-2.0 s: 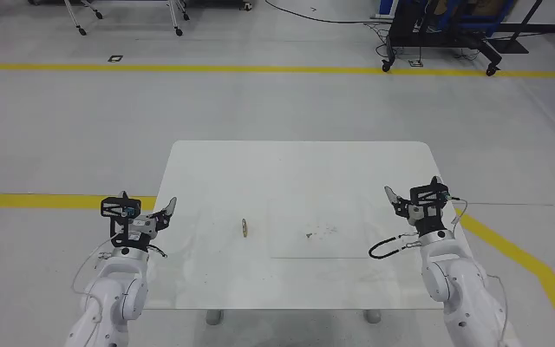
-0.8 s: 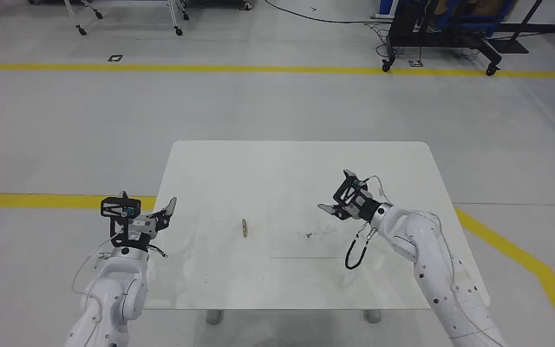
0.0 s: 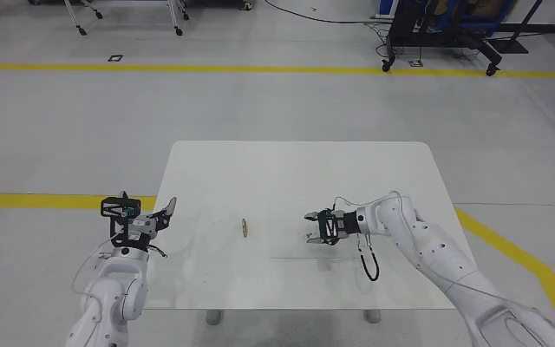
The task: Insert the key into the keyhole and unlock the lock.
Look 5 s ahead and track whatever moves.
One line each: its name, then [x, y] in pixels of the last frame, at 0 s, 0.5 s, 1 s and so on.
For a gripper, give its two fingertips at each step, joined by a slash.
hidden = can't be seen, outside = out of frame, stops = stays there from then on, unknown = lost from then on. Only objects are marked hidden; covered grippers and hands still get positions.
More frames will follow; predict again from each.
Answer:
small silver key: [309, 235] [309, 235] [308, 231] [312, 221] [310, 216] [297, 210] [293, 204] [291, 189] [289, 177] [287, 178] [282, 178]
robot's left gripper: [126, 194]/[181, 200] [126, 194]/[181, 200] [125, 194]/[181, 200] [126, 194]/[181, 200] [126, 194]/[181, 200] [166, 187]/[213, 197] [175, 185]/[221, 197] [209, 184]/[245, 199] [257, 178]/[263, 187] [259, 175]/[260, 183] [266, 179]/[268, 185]
robot's right gripper: [309, 247]/[306, 216] [308, 247]/[305, 229] [306, 235]/[305, 234] [310, 220]/[310, 220] [311, 219]/[311, 218] [293, 204]/[293, 204] [292, 202]/[292, 202] [288, 197]/[288, 196] [291, 173]/[291, 173] [291, 173]/[291, 173] [285, 172]/[285, 172]

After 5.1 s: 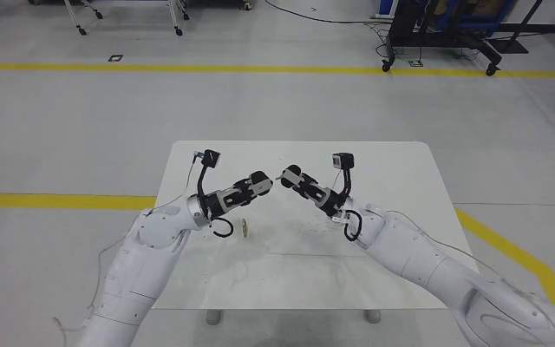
small silver key: [281, 178] [277, 180] [276, 181] [275, 181] [276, 188] [277, 196] [279, 204] [281, 208] [283, 209] [295, 203] [324, 185]
robot's left gripper: [268, 180]/[271, 183] [271, 180]/[273, 183] [274, 181]/[274, 182] [274, 182]/[274, 182] [263, 171]/[263, 171] [265, 181]/[265, 181] [277, 203]/[277, 203] [279, 206]/[279, 206] [279, 206]/[279, 207] [267, 193]/[277, 199] [237, 192]/[268, 209]
robot's right gripper: [283, 171]/[283, 171] [278, 175]/[278, 175] [276, 177]/[275, 177] [274, 178]/[273, 178] [280, 181]/[273, 177] [285, 191]/[292, 179] [284, 215]/[287, 202] [281, 214]/[283, 207] [280, 212]/[280, 212] [290, 207]/[290, 207] [324, 187]/[324, 187]

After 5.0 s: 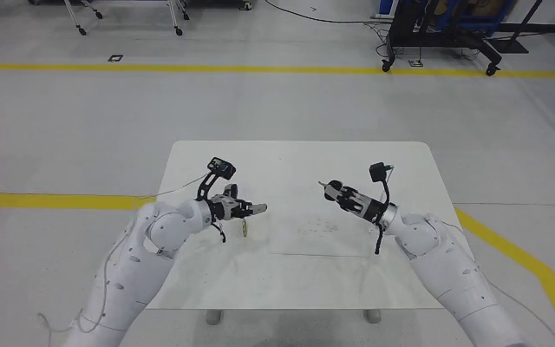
robot's left gripper: [237, 192]/[268, 209] [218, 217]/[258, 227] [234, 222]/[253, 227] [243, 226]/[244, 227] [240, 226]/[247, 228] [241, 224]/[247, 226] [242, 225]/[243, 225] [242, 227]/[243, 227] [239, 227]/[245, 229] [236, 229]/[242, 231] [245, 229]/[246, 229]

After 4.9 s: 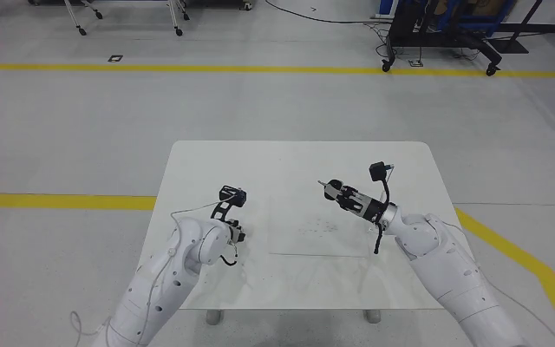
small silver key: [324, 185] [316, 179] [307, 174] [300, 168] [301, 160] [299, 147] [283, 157] [293, 157] [299, 159] [302, 162] [302, 170]
brass padlock: hidden hidden hidden [289, 178] [280, 175] [277, 178] [275, 180] [270, 180] [269, 182] [270, 185] [271, 187]
robot's left gripper: [240, 231]/[240, 231] [274, 214]/[275, 214] [280, 199]/[281, 199] [289, 172]/[289, 172] [275, 165]/[275, 165] [278, 174]/[278, 174] [275, 173]/[275, 173] [272, 172]/[272, 171] [275, 173]/[275, 173] [275, 175]/[275, 175] [276, 184]/[276, 183]
robot's right gripper: [324, 187]/[324, 187] [324, 187]/[324, 187] [321, 186]/[321, 186] [300, 170]/[300, 170] [300, 162]/[300, 162] [299, 147]/[299, 147] [281, 165]/[281, 165] [297, 159]/[297, 159] [304, 164]/[305, 164] [305, 159]/[305, 158] [304, 176]/[304, 176]

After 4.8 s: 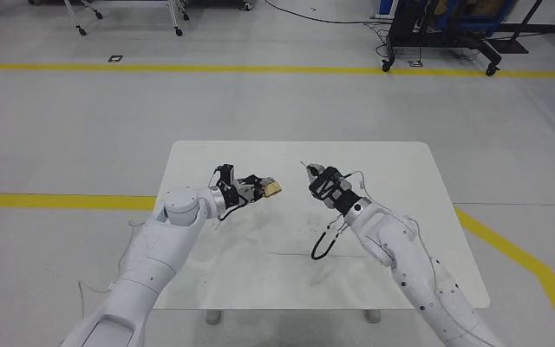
small silver key: [305, 166] [297, 175] [289, 185] [292, 189] [281, 192] stops
robot's right gripper: [306, 168]/[306, 168] [293, 186]/[293, 185] [292, 186]/[292, 185] [294, 192]/[294, 191] [283, 190]/[283, 189] [284, 192]/[284, 191] [284, 190]/[284, 190] [283, 192]/[283, 192] [286, 195]/[282, 189] [286, 199]/[282, 189] [285, 198]/[290, 187]

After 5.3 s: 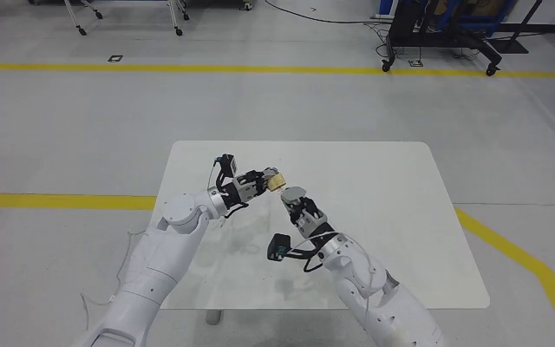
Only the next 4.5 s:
small silver key: [284, 191] [281, 190] [280, 189] [283, 188] [285, 187] [285, 192] [286, 204] [298, 224] [306, 234] [301, 235]
brass padlock: [274, 179] [274, 179] [274, 179] [275, 178] [275, 178] [276, 180] [281, 191] [296, 211] [303, 222] [299, 223]
robot's left gripper: [278, 171]/[278, 171] [278, 171]/[278, 171] [279, 171]/[279, 171] [277, 169]/[277, 168] [277, 168]/[277, 168] [277, 169]/[277, 168] [282, 175]/[282, 175] [301, 204]/[301, 204] [296, 218]/[314, 205] [262, 181]/[271, 156]
robot's right gripper: [283, 197]/[287, 187] [282, 191]/[284, 187] [280, 190]/[281, 190] [284, 185]/[284, 185] [286, 188]/[287, 188] [291, 190]/[291, 190] [304, 205]/[336, 174] [339, 209]/[388, 176] stops

